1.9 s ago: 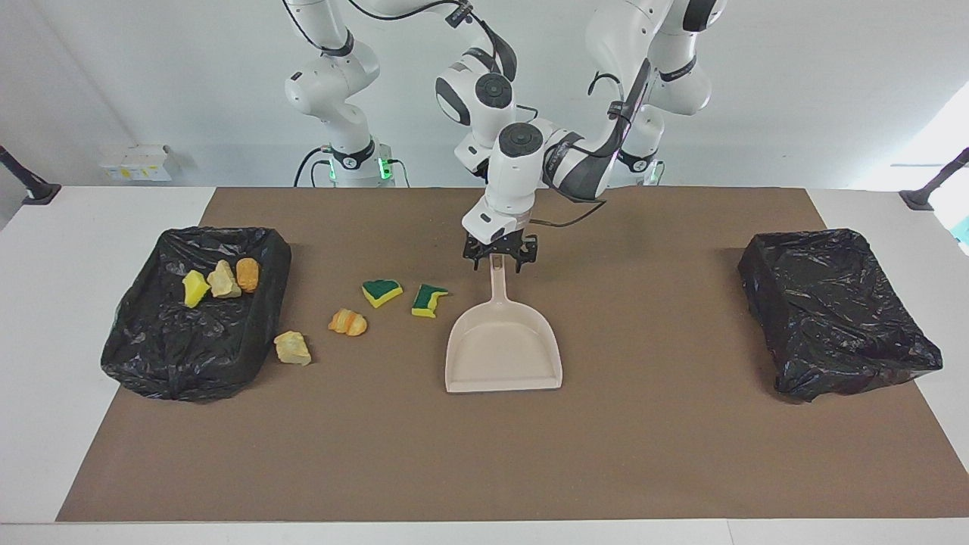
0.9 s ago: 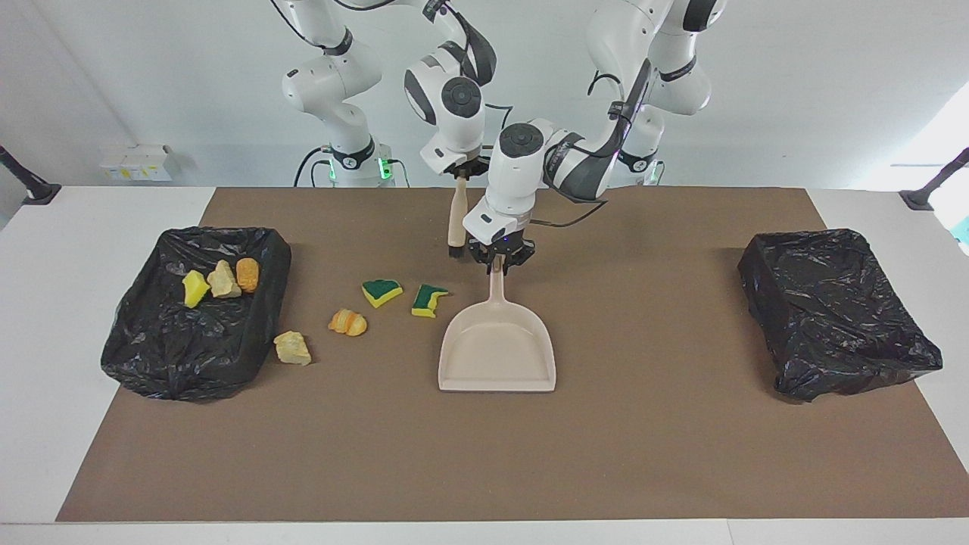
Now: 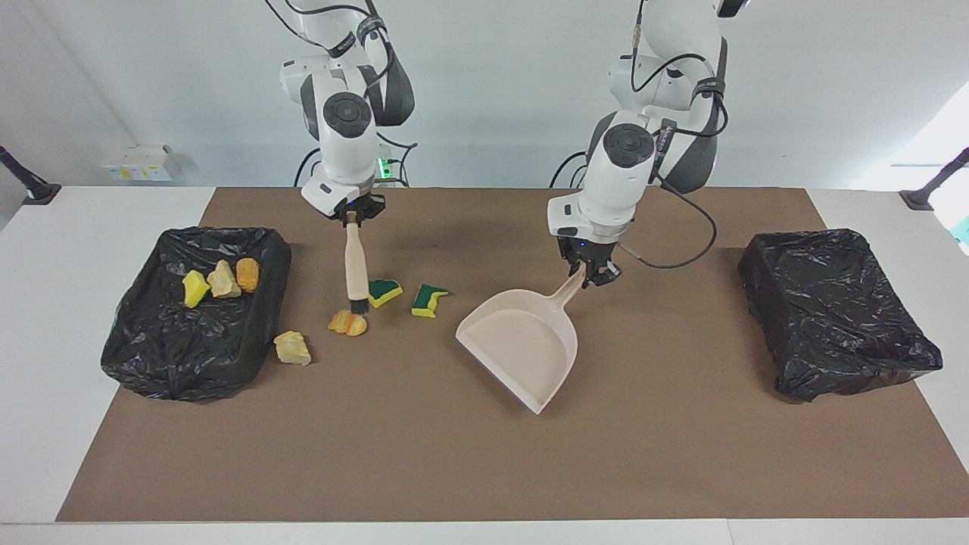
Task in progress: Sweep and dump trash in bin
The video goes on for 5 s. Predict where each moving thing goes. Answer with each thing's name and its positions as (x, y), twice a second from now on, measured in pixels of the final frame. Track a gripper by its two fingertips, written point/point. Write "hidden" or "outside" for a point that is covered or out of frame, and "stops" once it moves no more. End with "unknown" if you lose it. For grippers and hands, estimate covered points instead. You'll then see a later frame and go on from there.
beige dustpan: (522, 339) (534, 317) (539, 309) stops
beige hand brush with black bristles: (356, 265) (294, 322) (289, 333) (365, 316) (327, 318) (286, 325) (282, 339) (351, 322) (360, 313) (323, 313) (315, 312)
golden croissant piece: (348, 322) (348, 322) (348, 322) (391, 315) (399, 313) (400, 313) stops
pale-sided croissant piece: (292, 348) (292, 348) (291, 350) (286, 350) (286, 349) (295, 348) (290, 350) (315, 335) (327, 329) (327, 329) (337, 330)
robot's left gripper: (590, 271)/(600, 281) (602, 266)/(610, 278) (606, 270)/(612, 282) (613, 277)/(619, 288) stops
robot's right gripper: (325, 239)/(337, 239) (275, 282)/(287, 282) (295, 288)/(307, 287) (358, 273)/(369, 272) (331, 266)/(343, 266) (275, 280)/(288, 282) (290, 291)/(301, 292) (349, 278)/(360, 277) (362, 259)/(374, 257) (300, 265)/(312, 265) (306, 267)/(318, 267)

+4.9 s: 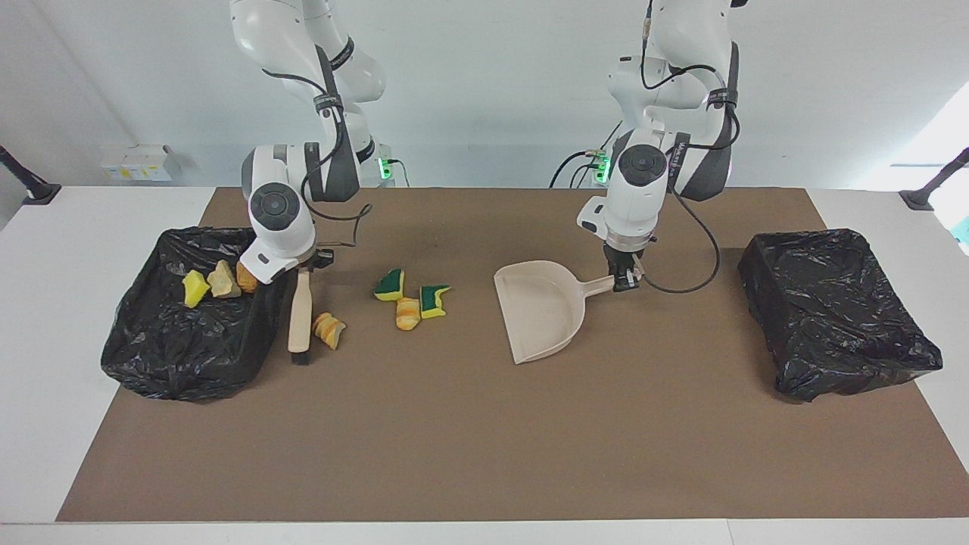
beige hand brush with black bristles: (301, 315) (343, 305) (388, 296) (447, 286) (497, 273) (458, 247) (429, 249) (399, 255) (380, 256) (376, 253) (389, 256)
green and yellow sponge piece: (391, 285) (391, 285) (411, 278) (429, 270) stops
green and yellow sponge piece: (433, 301) (433, 301) (451, 292) (493, 280) (528, 270) (487, 247) (458, 247) (427, 248) (405, 248) (397, 247) (405, 250)
golden croissant piece: (407, 313) (407, 313) (432, 309) (488, 303) (544, 300) stops
pale-sided croissant piece: (327, 329) (365, 326) (409, 317) (467, 310) (524, 306) stops
robot's right gripper: (298, 269)/(309, 269) (350, 260)/(360, 258) (404, 249)/(415, 249) (474, 242)/(484, 242) (514, 224)/(524, 224) (464, 201)/(474, 201) (419, 209)/(429, 211) (402, 217)/(411, 221) (395, 213)/(404, 216) (382, 208)/(393, 209) (397, 215)/(407, 216)

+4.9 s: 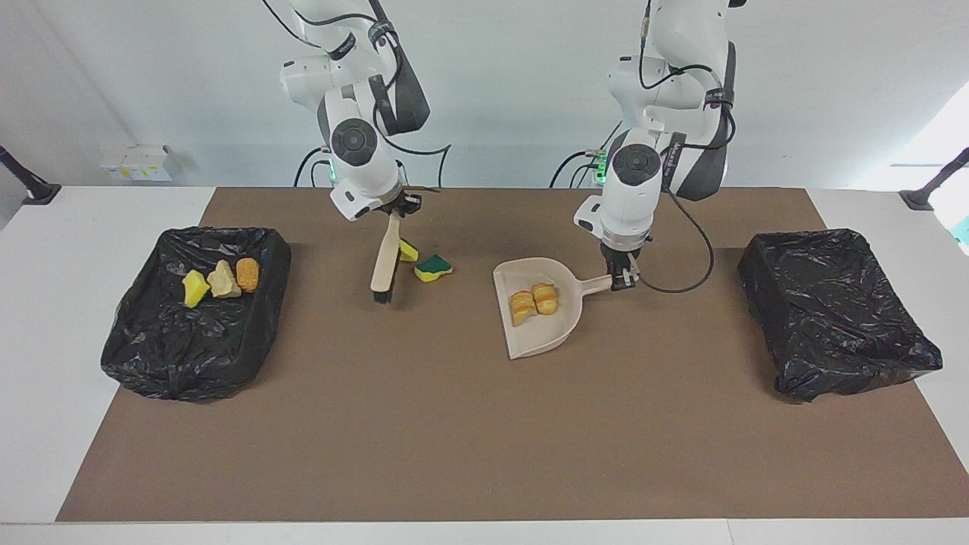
beige hand brush with black bristles: (386, 256) (408, 261) (443, 277) (465, 284) (459, 287) (417, 302) (392, 311) (392, 304) (433, 296) (492, 287) (492, 282)
green and yellow sponge piece: (433, 268) (436, 269) (460, 278) (490, 289) (505, 288) (498, 292) (498, 292) (498, 292) (503, 286) (520, 280) (530, 282)
green and yellow sponge piece: (404, 250) (413, 254) (440, 263) (477, 276) (487, 281) (446, 292) (424, 311) (418, 307) (457, 304) (512, 307) (518, 310)
pale-sided croissant piece: (522, 307) (522, 307) (522, 307) (522, 307) (522, 307) (522, 307) (522, 307) (522, 307) (525, 307) (535, 312) (542, 319)
robot's right gripper: (392, 213)/(403, 214) (429, 224)/(439, 225) (457, 238)/(466, 239) (496, 239)/(506, 239) (471, 238)/(482, 239) (424, 258)/(435, 259) (386, 266)/(397, 265) (397, 252)/(408, 252) (438, 252)/(449, 251) (500, 246)/(510, 245) (491, 238)/(501, 238)

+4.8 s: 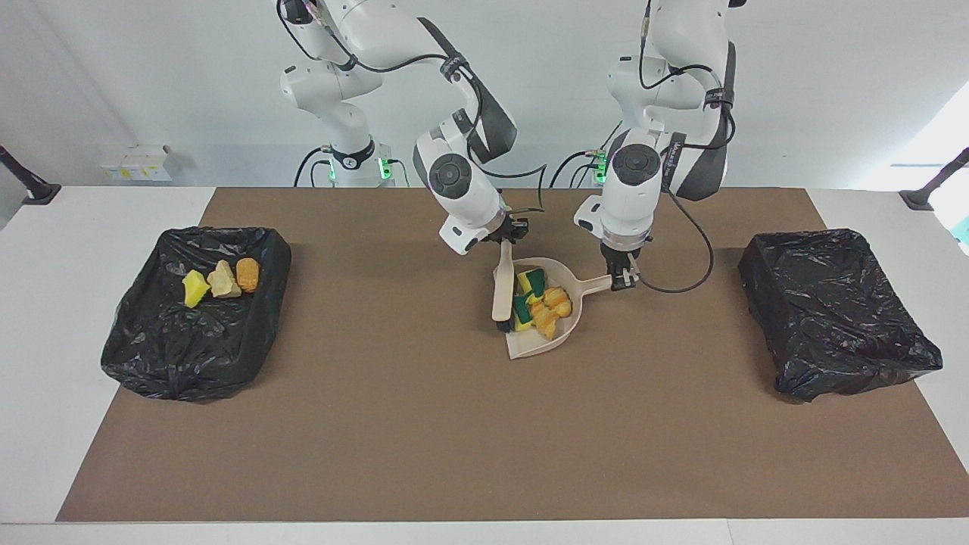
beige dustpan: (542, 304) (543, 302) (548, 300) (556, 300) (620, 302) (708, 299) (785, 289) (845, 281) (884, 277) (909, 275) (916, 270)
beige hand brush with black bristles: (503, 283) (478, 280) (470, 266) (477, 253) (495, 239) (507, 230) stops
green and yellow sponge piece: (531, 282) (528, 282) (533, 281) (543, 280) (603, 283) (686, 279) (756, 270) (811, 263) (844, 257) (851, 259) (827, 270)
green and yellow sponge piece: (521, 312) (513, 309) (515, 305) (522, 303) (582, 304) (668, 299) (743, 291) (796, 290) (818, 294) (832, 299) (827, 305)
golden croissant piece: (557, 301) (556, 300) (560, 300) (568, 301) (631, 306) (718, 302) (796, 291) (856, 280) (890, 272) (891, 275) (851, 290)
pale-sided croissant piece: (544, 319) (540, 317) (543, 316) (549, 315) (610, 318) (700, 315) (782, 305) (840, 298) (868, 293) (866, 299) (827, 315)
robot's left gripper: (612, 278)/(616, 290) (613, 279)/(617, 290) (613, 280)/(616, 292) (647, 290)/(648, 302) (705, 299)/(706, 312) (800, 292)/(805, 305) (869, 271)/(877, 283) (952, 248)/(964, 259) outside outside outside
robot's right gripper: (503, 243)/(513, 242) (471, 238)/(481, 238) (454, 229)/(465, 228) (470, 207)/(480, 207) (492, 199)/(501, 198) (498, 197)/(514, 196) (489, 195)/(526, 194) (438, 210)/(480, 207) (370, 228)/(417, 222) (291, 237)/(344, 233) (220, 235)/(276, 237)

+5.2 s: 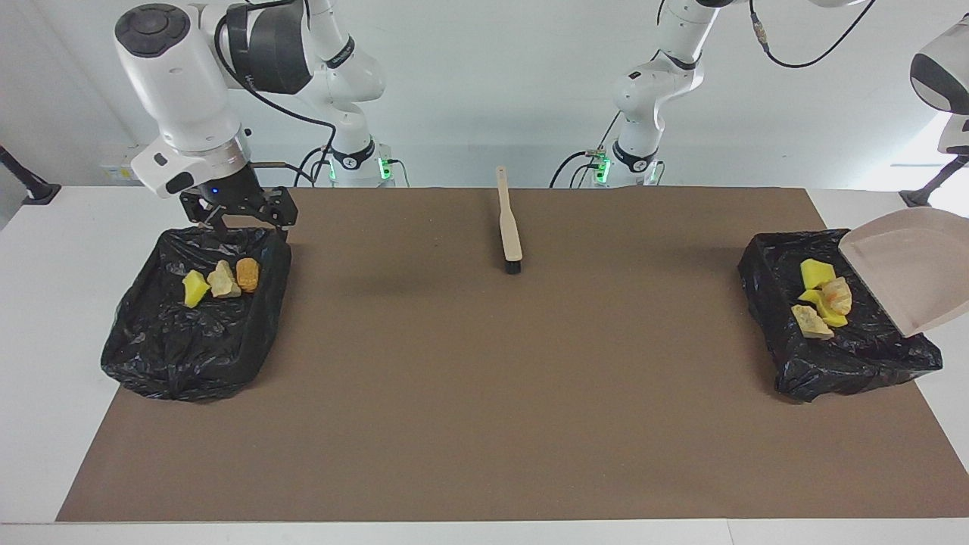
beige dustpan: (919, 266) (927, 269) (917, 275) (834, 294) (721, 320) (652, 334) (598, 348) (558, 356) (525, 354) (518, 358) (518, 362)
robot's left gripper: outside outside outside (907, 246)/(920, 258) (786, 256)/(801, 266) (683, 259)/(698, 266) (608, 269)/(623, 274) (553, 280)/(567, 283) (521, 279)/(535, 281) (500, 282)/(514, 283) (505, 288)/(519, 288)
robot's right gripper: (206, 231)/(262, 235) (209, 209)/(263, 211) (205, 201)/(259, 204) (212, 199)/(266, 203) stops

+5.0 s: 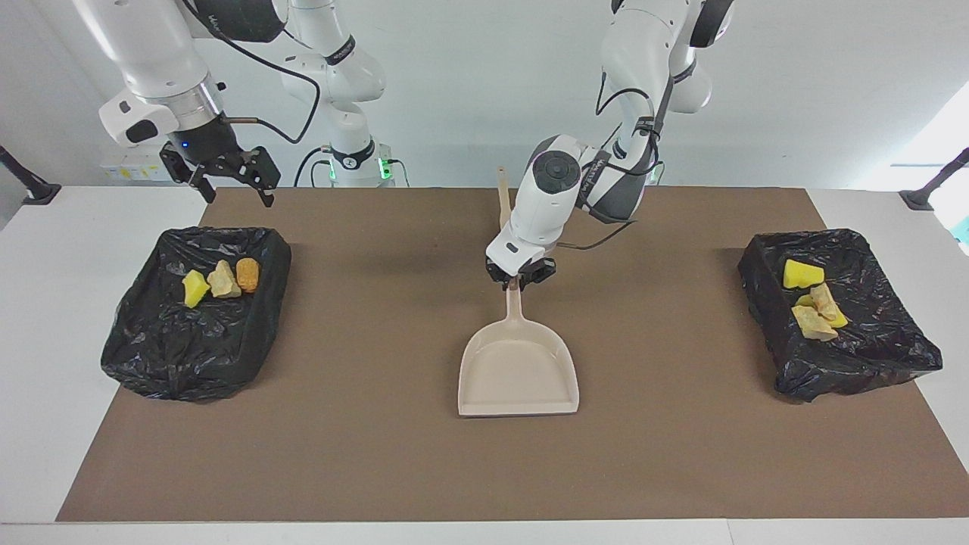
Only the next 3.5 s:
robot's left gripper: (505, 288)/(518, 288) (506, 290)/(521, 290) (516, 297)/(541, 297) (552, 305)/(594, 304) (643, 274)/(691, 278) (699, 203)/(751, 207) (706, 167)/(759, 169) (711, 169)/(764, 171)

